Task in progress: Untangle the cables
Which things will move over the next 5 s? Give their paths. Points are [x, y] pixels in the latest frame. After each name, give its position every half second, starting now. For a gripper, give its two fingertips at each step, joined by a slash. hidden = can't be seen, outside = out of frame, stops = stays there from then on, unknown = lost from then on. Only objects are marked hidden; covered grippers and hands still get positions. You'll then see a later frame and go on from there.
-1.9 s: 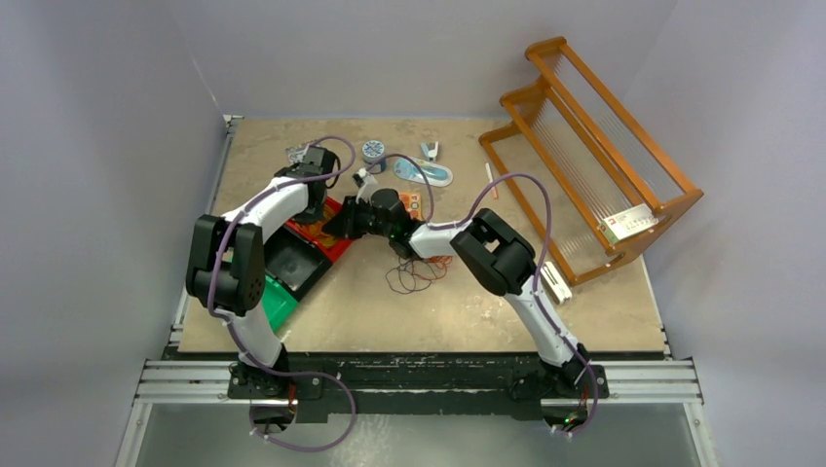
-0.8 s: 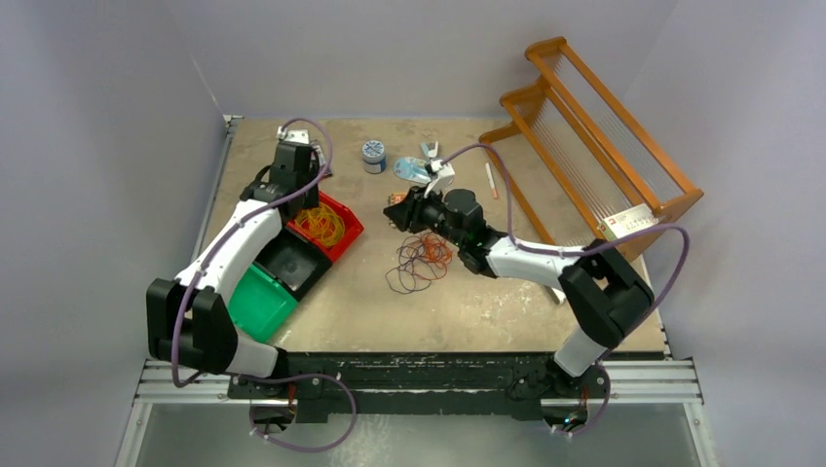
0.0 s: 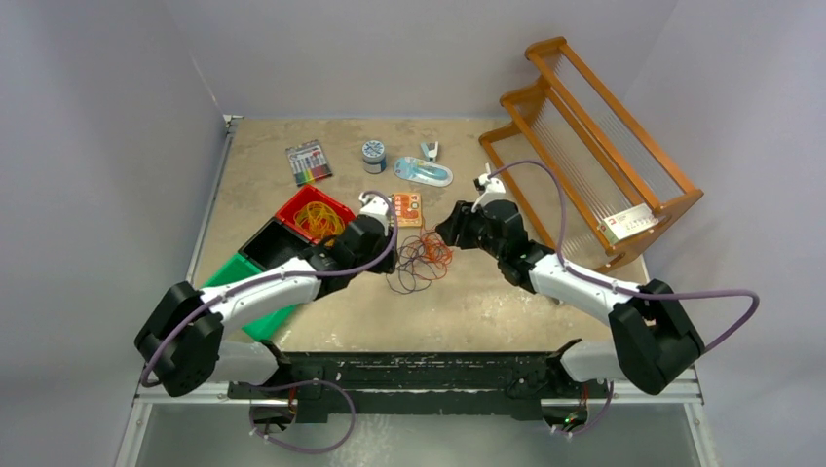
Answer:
row of green, black and red bins: [279, 250] [281, 252] [280, 252] [281, 253] [283, 255] [284, 257] [291, 263] stops
purple cable: [409, 268] [409, 268] [410, 265] [406, 257] [402, 249] [394, 241] [400, 190] [379, 177] [331, 204] [282, 231] [273, 242]
robot's left gripper: [382, 253]/[397, 256] [383, 268]/[400, 274] [389, 259]/[390, 260] [390, 220]/[392, 220] [391, 210]/[392, 210] [393, 195]/[395, 196] [389, 144]/[391, 144] [352, 116]/[354, 116] [273, 130]/[275, 130] [246, 167]/[248, 167] [250, 191]/[252, 190]
robot's right gripper: [437, 228]/[451, 227] [430, 234]/[444, 232] [427, 232]/[441, 230] [412, 221]/[426, 212] [389, 221]/[401, 209] [385, 229]/[393, 222] [387, 235]/[395, 229] [391, 245]/[401, 239] stops

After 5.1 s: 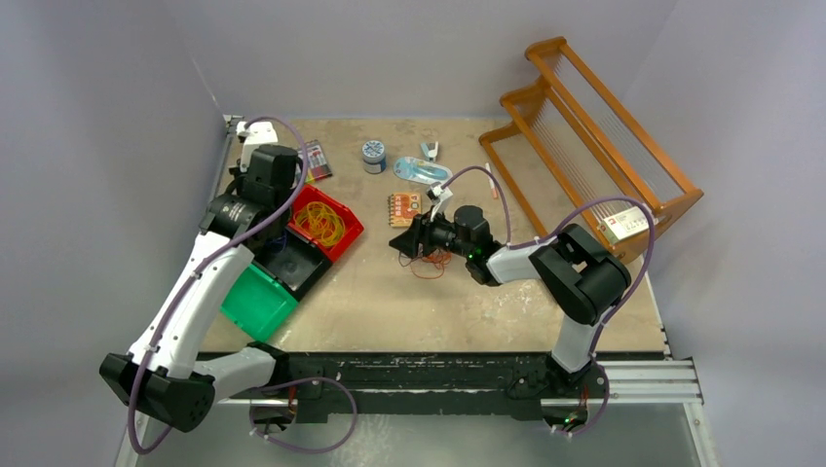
row of green, black and red bins: [290, 263] [292, 263] [295, 266] [297, 267] [299, 265] [307, 253] [326, 235] [330, 225] [326, 219] [322, 214] [320, 211]
yellow cable: [320, 223] [320, 223] [323, 224] [324, 225] [325, 223] [335, 214] [361, 204] [369, 199] [367, 196] stops
purple cable: [274, 243] [275, 245] hidden hidden [296, 260] [304, 251] [324, 233] [330, 224] [327, 220] stops
robot's left gripper: [250, 193]/[252, 193] [249, 201]/[251, 201] [255, 220]/[256, 219] [266, 236]/[268, 236] [272, 247]/[273, 246] [292, 228]/[294, 227] [329, 206]/[333, 205] [305, 203]/[324, 196] [313, 193]/[334, 185] [387, 227]/[407, 230] [406, 243]/[423, 250]
robot's right gripper: [390, 241]/[401, 234] [390, 241]/[401, 234] [389, 241]/[400, 233] [389, 240]/[400, 232] [390, 235]/[401, 225] [393, 241]/[404, 231] [396, 242]/[408, 232] [402, 233]/[416, 223] [423, 222]/[443, 219] [451, 215]/[468, 216] [446, 221]/[462, 221]

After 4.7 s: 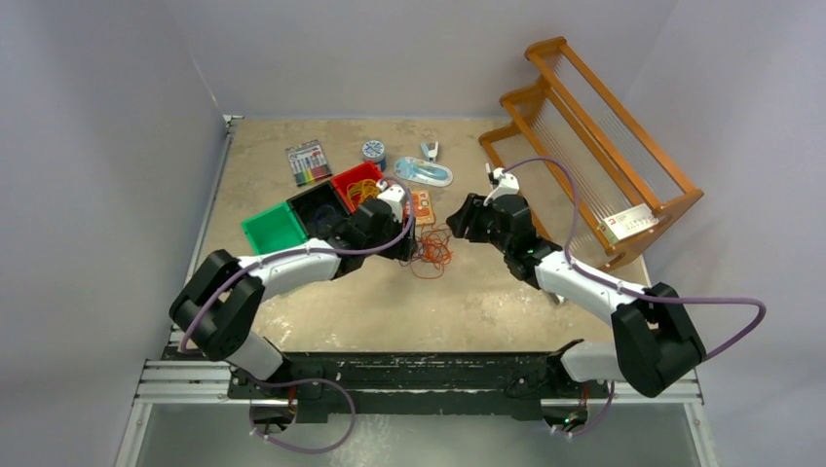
purple cable: [416, 250] [416, 249] [417, 248] [417, 243] [420, 232] [428, 214] [427, 206] [426, 198] [411, 186] [394, 174] [377, 168]
robot's left gripper: [398, 241]/[417, 246] [412, 245]/[424, 251] [418, 246]/[419, 246] [420, 221]/[421, 222] [422, 208]/[423, 208] [425, 196]/[426, 196] [426, 189]/[427, 190] [430, 171]/[431, 172] [411, 146]/[412, 147] [367, 115]/[369, 116] [321, 93]/[323, 93]
robot's right gripper: [448, 219]/[464, 220] [446, 221]/[461, 221] [444, 222]/[461, 222] [451, 208]/[476, 205] [445, 215]/[474, 209] [436, 220]/[459, 209] [426, 213]/[445, 203] [419, 210]/[429, 205] [422, 218]/[427, 215] [424, 223]/[430, 221] [425, 223]/[431, 221]

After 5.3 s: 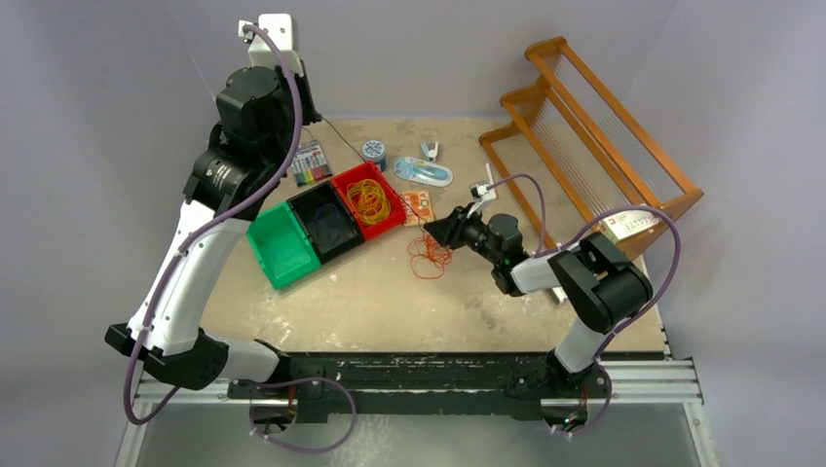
purple cable: [368, 168] [321, 128] [301, 127] [307, 163] [312, 191] [316, 201] [320, 207] [324, 217] stops
robot's left gripper: [301, 79]/[303, 79] [287, 57]/[289, 57] [277, 54]/[279, 54] [289, 90]/[291, 90] [288, 119]/[291, 119] [290, 136]/[291, 136] [300, 153]/[301, 153] [305, 177]/[306, 177] [319, 193]/[320, 193] [335, 219]/[336, 219] [345, 216]/[346, 215]

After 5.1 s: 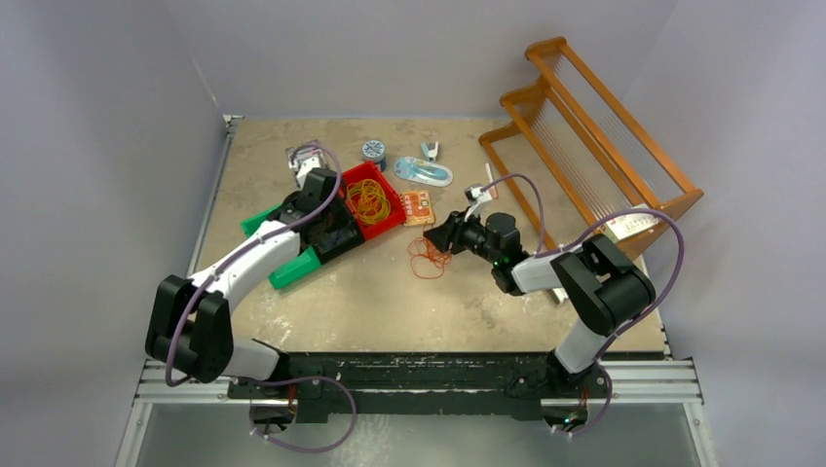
orange cable: [434, 243] [434, 243] [434, 243] [434, 243] [434, 243] [434, 243] [434, 243] [434, 243] [434, 243] [433, 237] [425, 214]
robot's left gripper: [345, 216]/[346, 216] [341, 226]/[342, 225] [315, 210]/[316, 209] [321, 213]/[322, 212] [316, 207]/[321, 204] [306, 198]/[317, 191] [346, 190]/[361, 186] [410, 220]/[426, 221] [423, 228]/[432, 229] [424, 217]/[425, 217] [420, 192]/[421, 192]
robot's right gripper: [425, 232]/[433, 228] [424, 232]/[433, 229] [424, 232]/[433, 229] [424, 231]/[432, 228] [422, 231]/[431, 228] [423, 231]/[431, 228] [441, 220]/[452, 219] [468, 215]/[481, 217] [466, 218]/[479, 221] [451, 218]/[470, 216] [428, 199]/[445, 193]

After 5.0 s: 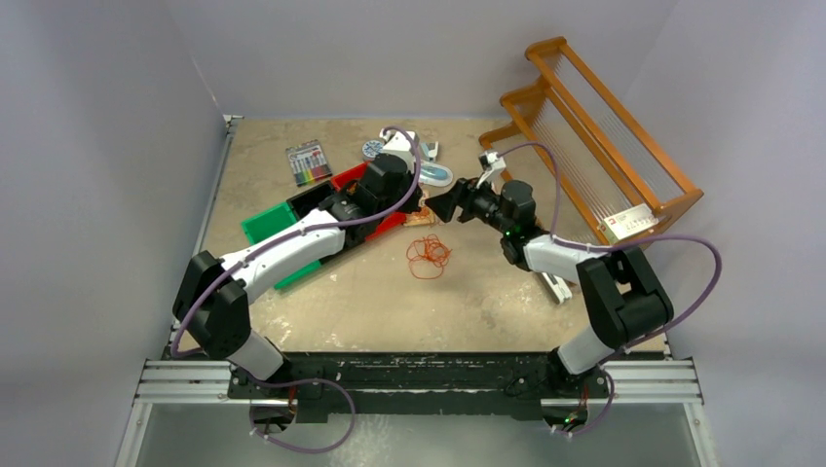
orange cable: [425, 213] [422, 206] [417, 181] [366, 177] [320, 201] [294, 213] [278, 231] [274, 235] hidden hidden hidden
robot's left gripper: [420, 192]/[421, 192] [419, 192]/[421, 192] [410, 161]/[412, 161] [372, 140]/[373, 140] [312, 158]/[313, 157] [257, 189]/[258, 189] [260, 217]/[261, 217] [263, 221]/[264, 220] [263, 232]/[277, 226] [278, 212]/[293, 206] [387, 216]/[401, 215]
robot's right gripper: [425, 201]/[443, 195] [408, 210]/[423, 204] [410, 220]/[421, 217] [421, 223]/[431, 222] [425, 215]/[438, 212] [426, 216]/[438, 214] [426, 218]/[438, 215] [426, 221]/[438, 219] [426, 221]/[438, 219] [432, 214]/[446, 212] [450, 221]/[465, 221]

